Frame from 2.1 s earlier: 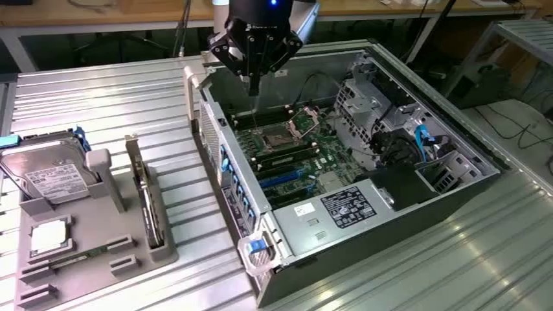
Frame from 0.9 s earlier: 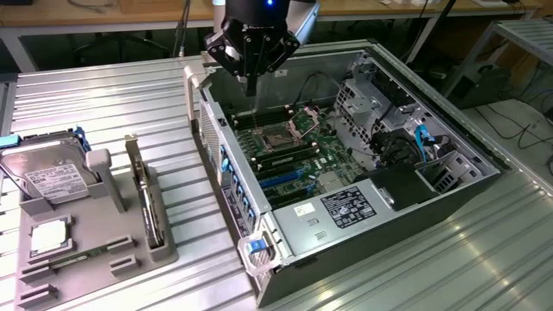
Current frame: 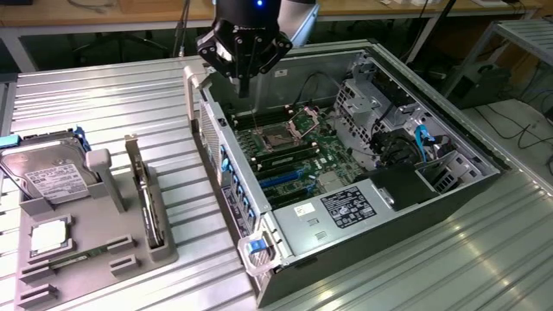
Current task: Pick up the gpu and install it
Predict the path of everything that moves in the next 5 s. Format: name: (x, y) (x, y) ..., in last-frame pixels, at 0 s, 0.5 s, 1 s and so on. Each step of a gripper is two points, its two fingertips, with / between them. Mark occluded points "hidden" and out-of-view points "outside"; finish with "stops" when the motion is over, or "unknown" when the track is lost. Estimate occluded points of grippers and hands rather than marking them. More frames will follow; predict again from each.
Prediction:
gripper: (242, 94)/(241, 94) (238, 95)/(238, 95) (235, 95)/(235, 96) (233, 96)/(233, 96) (230, 97)/(230, 97) (228, 98)/(227, 98) (224, 99)/(224, 99) (222, 100)/(221, 100) (219, 101)/(219, 101) (216, 101)/(216, 101) (213, 102)/(213, 102)

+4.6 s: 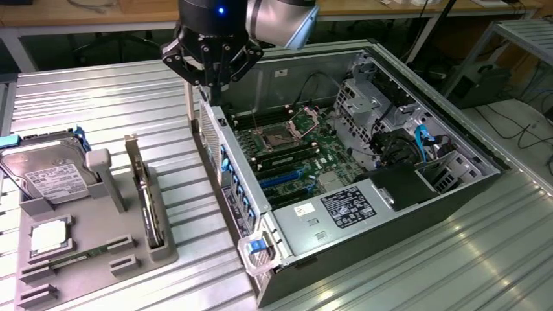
gripper: (216, 102)/(215, 102) (213, 102)/(212, 103) (210, 103)/(210, 103) (207, 104)/(207, 104) (204, 105)/(204, 105) (201, 106)/(201, 106) (198, 107)/(198, 107) (196, 108)/(195, 108) (193, 109)/(192, 109) (190, 110)/(190, 110) (187, 111)/(187, 111)

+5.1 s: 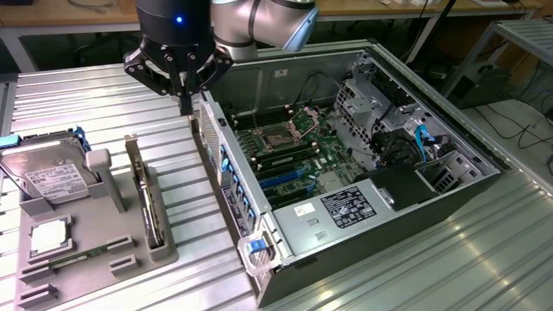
gripper: (187, 111)/(186, 111) (183, 112)/(183, 112) (180, 113)/(180, 113) (177, 114)/(177, 114) (173, 115)/(173, 115) (171, 116)/(170, 116) (166, 118)/(166, 118) (162, 119)/(162, 119) (159, 121)/(158, 121) (154, 122)/(154, 122) (151, 124)/(150, 124)

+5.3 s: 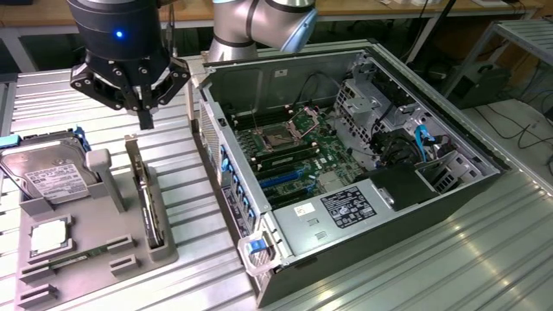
gripper: (148, 125)/(148, 125) (144, 126)/(144, 126) (140, 127)/(140, 128) (135, 130)/(134, 130) (130, 131)/(129, 132) (125, 133)/(125, 133) (121, 135)/(121, 135) (115, 137)/(114, 137) (110, 139)/(110, 139) (106, 141)/(105, 141) (101, 143)/(101, 143)

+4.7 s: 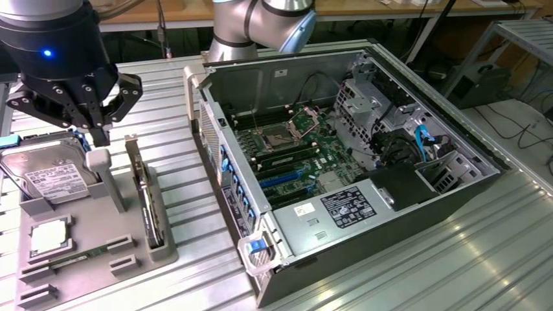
gripper: (104, 142)/(103, 142) (99, 143)/(99, 143) (96, 145)/(95, 145) (93, 146)/(93, 146) (99, 145)/(99, 145) (111, 146)/(110, 146) (117, 153)/(117, 153) (123, 156)/(123, 156) stops

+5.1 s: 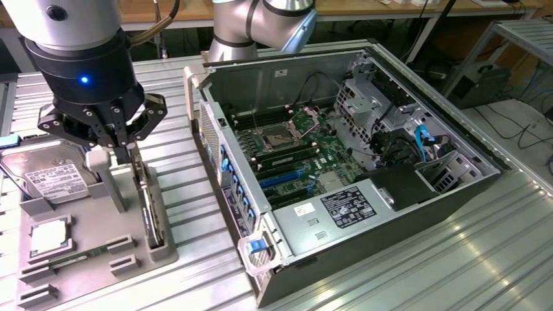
gripper: (126, 159)/(125, 159) (126, 160)/(126, 160) (126, 160)/(126, 160) (131, 159)/(120, 161) (142, 156)/(109, 162) (149, 159)/(101, 167) (152, 162)/(101, 171) (153, 165)/(103, 174) stops

